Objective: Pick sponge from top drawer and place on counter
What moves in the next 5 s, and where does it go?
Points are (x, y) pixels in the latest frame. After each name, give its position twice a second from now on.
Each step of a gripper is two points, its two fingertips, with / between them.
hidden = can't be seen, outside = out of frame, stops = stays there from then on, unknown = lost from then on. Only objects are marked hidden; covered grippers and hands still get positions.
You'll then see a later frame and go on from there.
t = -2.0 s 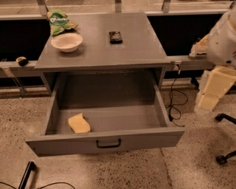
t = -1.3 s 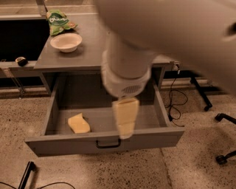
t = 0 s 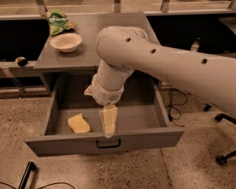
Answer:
yellow sponge: (79, 124) (79, 124) (79, 124) (79, 124) (79, 124) (79, 124) (79, 125) (79, 126) (79, 127) (78, 121) (86, 107)
robot gripper with yellow fingers: (108, 137)/(84, 93) (107, 133)/(85, 92) (105, 130)/(86, 92) (103, 124)/(86, 88) (97, 120)/(85, 86) (88, 125)/(78, 92) (82, 133)/(71, 104) (79, 136)/(70, 111) (76, 136)/(72, 118) (74, 130)/(70, 114) (82, 116)/(78, 99)

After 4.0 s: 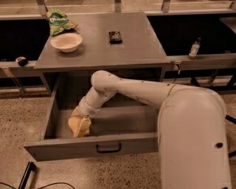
yellow sponge: (79, 127) (78, 121) (86, 107) (98, 88) (110, 68) (113, 61) (114, 55) (118, 50) (125, 41) (131, 44) (133, 47)
robot gripper with yellow fingers: (76, 136)/(72, 118) (74, 130)/(70, 114) (82, 116)/(78, 99) (94, 97)/(89, 79) (105, 77)/(100, 59) (108, 67)/(104, 51) (109, 61)/(106, 46) (111, 54)/(110, 41) (117, 44)/(119, 31) (123, 45)/(127, 33) (124, 48)/(128, 37)

